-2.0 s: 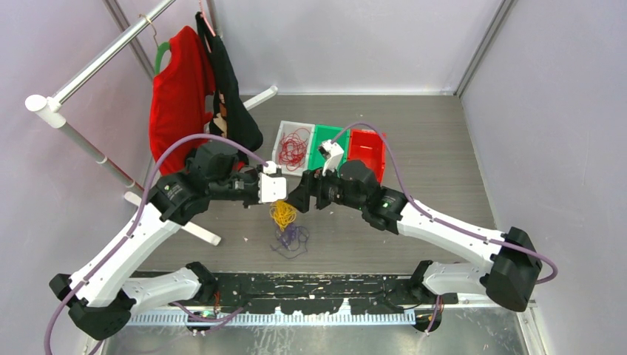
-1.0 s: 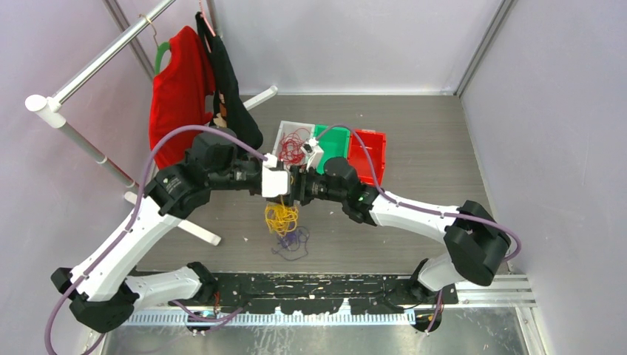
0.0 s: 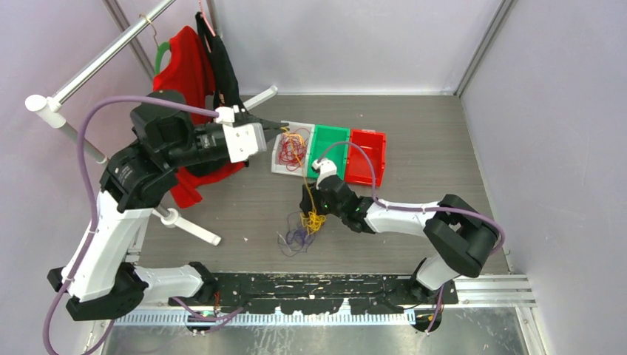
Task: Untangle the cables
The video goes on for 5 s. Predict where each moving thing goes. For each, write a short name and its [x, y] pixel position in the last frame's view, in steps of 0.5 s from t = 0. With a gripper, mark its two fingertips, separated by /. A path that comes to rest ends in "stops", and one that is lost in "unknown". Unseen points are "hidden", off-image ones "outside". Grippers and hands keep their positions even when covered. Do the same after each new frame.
yellow cable: [308, 199] [285, 188] [283, 182] [287, 186] [291, 179] [298, 166] [286, 158] [279, 166] [280, 181] [282, 202] [281, 209]
purple cable bundle: [297, 236] [292, 236] [287, 226] [289, 226] [292, 225] [296, 223] stops
robot's left gripper: [290, 125]/[290, 127] [258, 59]/[259, 60] [277, 87]/[278, 88] [282, 97]/[283, 99] [278, 85]/[279, 86] [269, 62]/[270, 64] outside [209, 3]/[211, 5] [247, 63]/[248, 65] [258, 134]/[259, 135] [254, 175]/[254, 176]
robot's right gripper: [301, 204]/[317, 199] [311, 209]/[328, 204] [298, 197]/[314, 181] [275, 179]/[285, 166] [283, 191]/[290, 185] [300, 204]/[308, 198] [306, 213]/[318, 206] [309, 214]/[323, 204] [300, 206]/[314, 195] [318, 229]/[333, 222] [314, 241]/[324, 235]

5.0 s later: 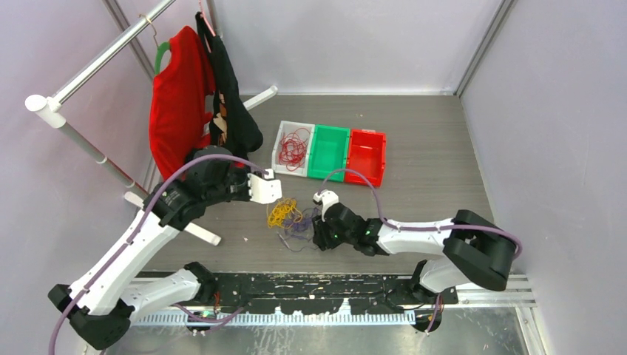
yellow cable: [281, 209] [279, 208] [277, 207] [274, 207] [272, 207] [271, 213] [268, 219] [265, 217] [264, 216] [263, 213] [263, 205]
dark purple cable: [300, 236] [301, 236] [300, 236] [298, 235] [297, 233] [295, 237] [292, 232] [292, 218] [289, 201] [278, 174] [267, 144]
purple cable bundle: [298, 223] [298, 224] [298, 225] [295, 226] [294, 228] [294, 235] [291, 240] [291, 241] [290, 242] [291, 237] [295, 225]
robot's left gripper: [253, 176]/[253, 177] [245, 189]/[248, 213] [254, 196]/[257, 223] [254, 191]/[258, 224] [252, 196]/[258, 230] [267, 200]/[268, 229] [273, 206]/[274, 209] [276, 162]/[276, 163] [274, 120]/[274, 122] [256, 61]/[257, 63] outside
robot's right gripper: [315, 240]/[323, 235] [312, 213]/[312, 212] [307, 240]/[319, 227] [312, 251]/[317, 241] [299, 234]/[300, 233] [277, 222]/[277, 222] [276, 220]/[276, 219] [278, 218]/[291, 198] [275, 204]/[291, 186] [267, 201]/[282, 185] [259, 195]/[273, 181]

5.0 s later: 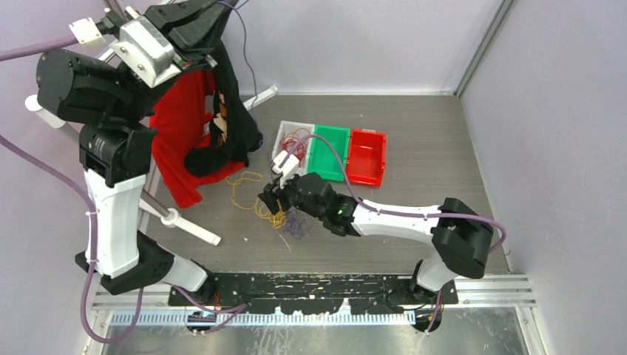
yellow cable: [263, 205] [271, 205] [281, 207] [287, 208] stops
dark purple cable: [266, 143] [274, 134] [285, 131] [279, 154] [276, 177] [289, 172] [288, 175] [291, 177] [285, 183] [290, 191] [312, 191]
purple cable bundle: [295, 225] [299, 221] [305, 218] [309, 217] stops
robot's left gripper: outside outside outside [259, 48]/[260, 49] [267, 76]/[268, 77] [268, 82]/[269, 84] [268, 86]/[269, 87] [268, 92]/[269, 93] [279, 119]/[280, 120] [288, 144]/[289, 145] [275, 127]/[287, 144]
robot's right gripper: [259, 195]/[273, 181] [295, 218]/[309, 206] [290, 200]/[311, 183] [292, 173]/[315, 150] [269, 184]/[286, 159] [279, 171]/[300, 151] [295, 182]/[315, 159] [272, 171]/[289, 153] [269, 157]/[287, 138] [281, 141]/[283, 138] [315, 120]/[316, 120]

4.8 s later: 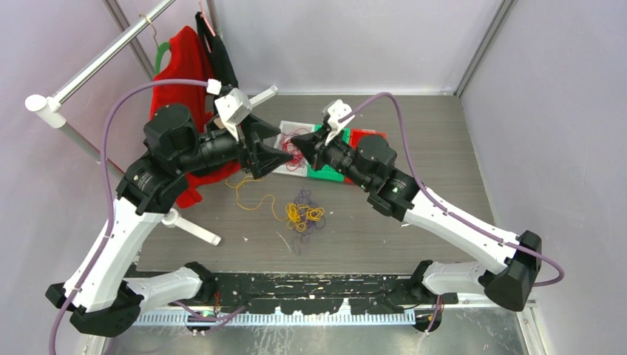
dark purple cable: [302, 207] [328, 166] [353, 124] [365, 95] [358, 94] [343, 107] [339, 122] [331, 139] [333, 141] [335, 143] [335, 146]
robot's left gripper: [281, 130]/[293, 153] [269, 120]/[285, 142] [264, 133]/[280, 157] [264, 142]/[279, 166] [257, 149]/[272, 176] stops
robot's right gripper: [294, 137]/[294, 137] [335, 107]/[335, 107] [364, 24]/[365, 24] outside [358, 4]/[358, 4] [347, 12]/[347, 13] [334, 60]/[334, 60] [335, 106]/[336, 106] [366, 110]/[366, 110] [365, 90]/[365, 90] [373, 114]/[373, 114]

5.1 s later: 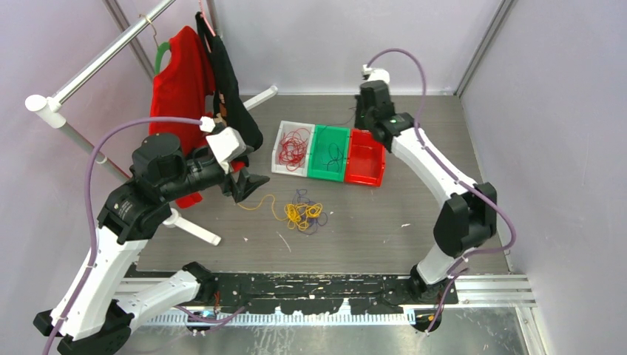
dark purple cable: [333, 149] [327, 153] [328, 155] [328, 154] [327, 154] [328, 155] [329, 157] [325, 157] [320, 158] [315, 158] [312, 161]
robot's right gripper: [362, 117]/[362, 117] [343, 134]/[343, 133] [333, 145]/[333, 145] [326, 137]/[340, 138] [330, 130]/[339, 130] [332, 142]/[332, 142] [326, 148]/[336, 148] [287, 145]/[302, 142] [288, 147]/[300, 146] [287, 140]/[292, 140] [291, 149]/[302, 148]

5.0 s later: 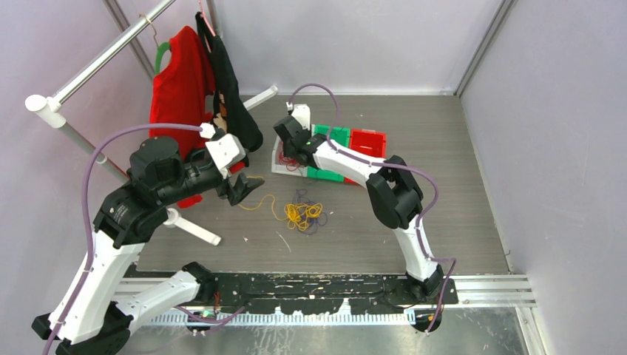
dark purple cable: [312, 160] [312, 174] [313, 176] [315, 177] [317, 178] [324, 161] stops
robot's left gripper: [249, 152]/[265, 179] [248, 153]/[264, 180] [248, 153]/[263, 181] [248, 154]/[263, 181] [247, 155]/[262, 183] [247, 155]/[262, 183] [247, 155]/[262, 183] [247, 155]/[262, 183] [246, 158]/[264, 189] [233, 156]/[256, 178] [218, 156]/[243, 176]
robot's right gripper: [291, 149]/[302, 148] [292, 148]/[304, 148] [310, 173]/[322, 171] [323, 186]/[333, 185] [323, 186]/[324, 186] [329, 149]/[330, 149] [333, 151]/[334, 151] [327, 152]/[327, 152] [324, 148]/[339, 145] [320, 144]/[335, 142] [313, 134]/[336, 133]

